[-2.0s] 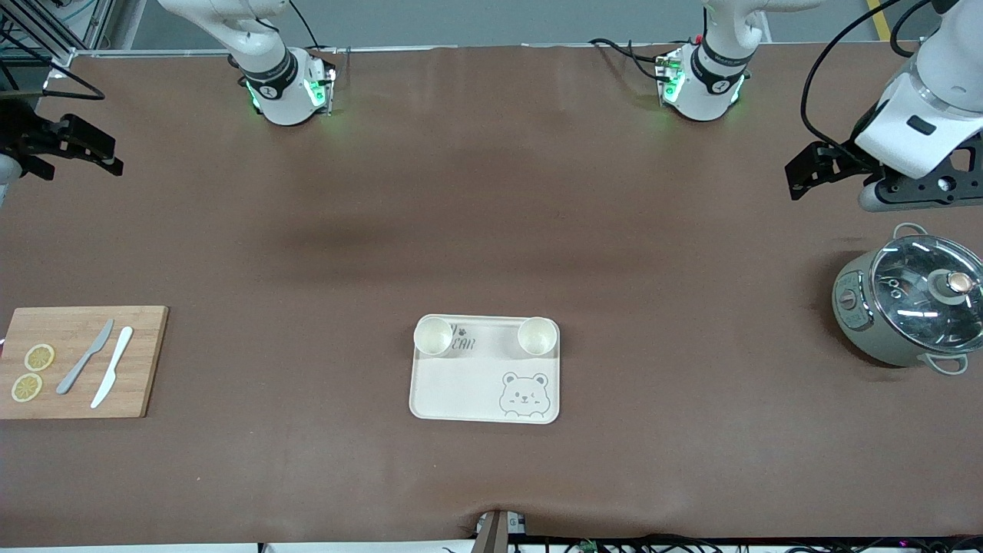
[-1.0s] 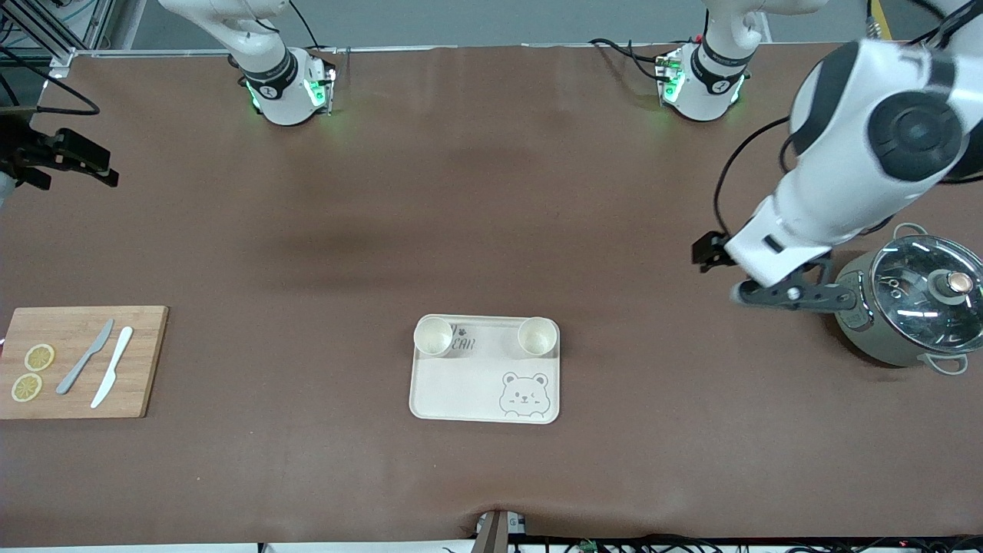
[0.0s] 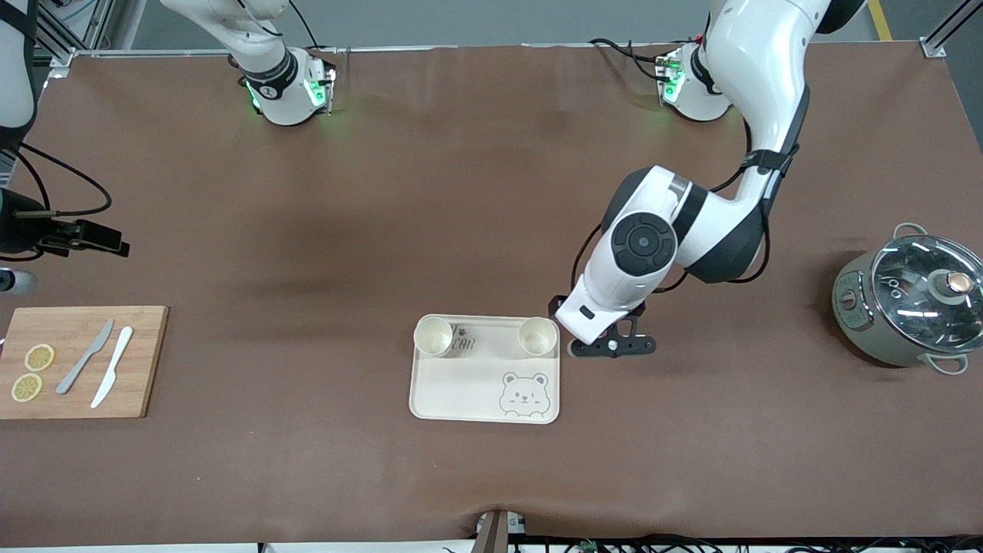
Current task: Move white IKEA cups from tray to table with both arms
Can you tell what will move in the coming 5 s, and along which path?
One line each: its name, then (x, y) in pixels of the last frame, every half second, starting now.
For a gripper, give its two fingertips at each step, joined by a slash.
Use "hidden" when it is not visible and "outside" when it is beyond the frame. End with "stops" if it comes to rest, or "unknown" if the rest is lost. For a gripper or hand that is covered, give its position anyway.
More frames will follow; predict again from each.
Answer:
white cup: (435, 335) (435, 335) (435, 335) (435, 335) (435, 335) (435, 335) (435, 335) (428, 339) (403, 348) (319, 333) (239, 301)
white cup: (536, 336) (536, 336) (536, 336) (536, 336) (540, 347) (603, 357) (677, 361) (714, 357) (716, 350) (739, 350) (739, 350)
robot's left gripper: (564, 317)/(612, 315) (544, 322)/(582, 317) (539, 330)/(571, 326) (544, 331)/(550, 330) (547, 341)/(548, 341) (603, 354)/(604, 354) (698, 357)/(699, 356) (737, 350)/(738, 350) (731, 343)/(732, 342) (752, 345)/(760, 342) (762, 341)/(797, 325)
robot's right gripper: (69, 251)/(125, 250) (121, 292)/(172, 290) (192, 311)/(239, 316) (282, 328)/(321, 343) (344, 315)/(380, 337) (392, 319)/(419, 340) (410, 317)/(428, 331) (425, 325)/(426, 325) (389, 336)/(390, 337) (303, 327)/(304, 327) (219, 297)/(220, 297)

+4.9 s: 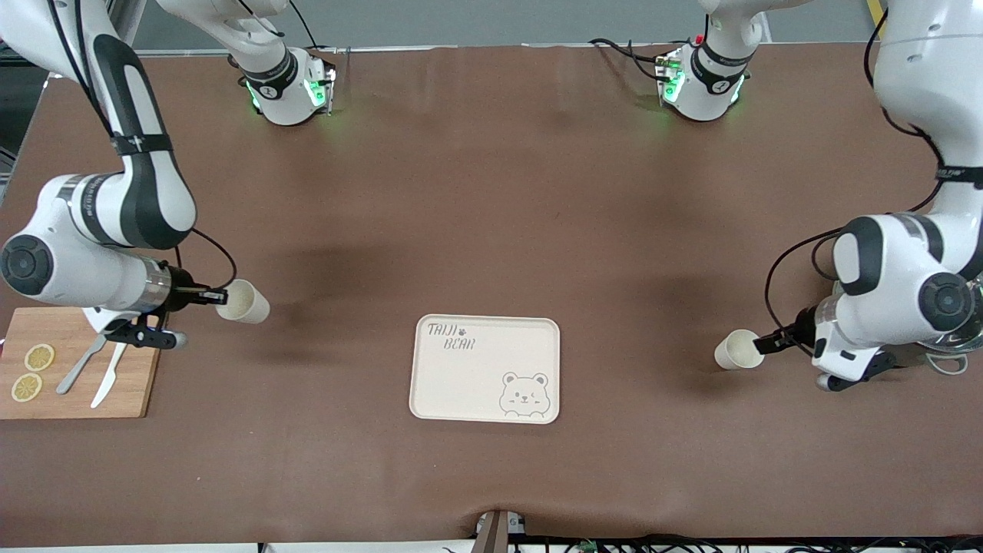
white cup: (243, 303) (205, 290) (207, 287) (215, 286) (223, 284) stops
robot's left gripper: (759, 344)/(791, 329) (803, 312)/(846, 293) (845, 266)/(893, 244) (874, 242)/(927, 218) (848, 202)/(912, 182) (869, 180)/(937, 165) (870, 183)/(937, 170) (853, 189)/(920, 178) (842, 178)/(909, 167) (846, 167)/(913, 156) (844, 168)/(911, 157)
robot's right gripper: (225, 300)/(226, 300) (176, 287)/(177, 287) (204, 283)/(205, 283) (204, 282)/(206, 282) (180, 285)/(209, 283) (118, 286)/(167, 279) (88, 264)/(149, 254) (56, 186)/(124, 183) (53, 177)/(119, 178) (54, 179)/(119, 181) (48, 184)/(114, 186)

